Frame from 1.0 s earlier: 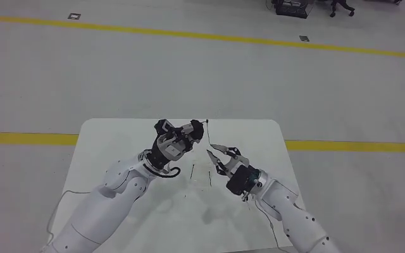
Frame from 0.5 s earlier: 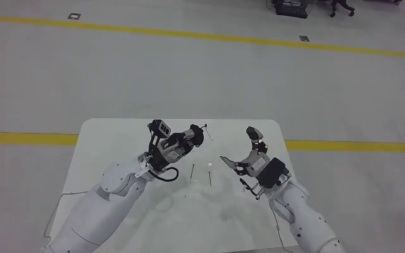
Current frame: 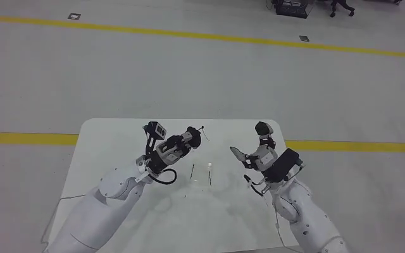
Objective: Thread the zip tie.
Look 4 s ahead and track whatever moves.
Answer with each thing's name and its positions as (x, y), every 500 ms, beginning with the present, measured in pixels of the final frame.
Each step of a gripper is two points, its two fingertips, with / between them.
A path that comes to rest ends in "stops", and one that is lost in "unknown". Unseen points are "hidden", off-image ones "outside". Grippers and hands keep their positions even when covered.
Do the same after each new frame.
black coiled cable bundle: (193, 137) (185, 133) (178, 131) (171, 134) (167, 135) stops
black zip tie: (200, 132) (191, 128) (183, 125) (175, 128) (171, 129) stops
left gripper: (191, 134)/(194, 140) (184, 131)/(187, 137) (178, 130)/(180, 135) (172, 132)/(173, 137) (167, 133)/(168, 138) stops
right gripper: (230, 147)/(259, 124) (236, 145)/(264, 125) (240, 144)/(268, 126) stops

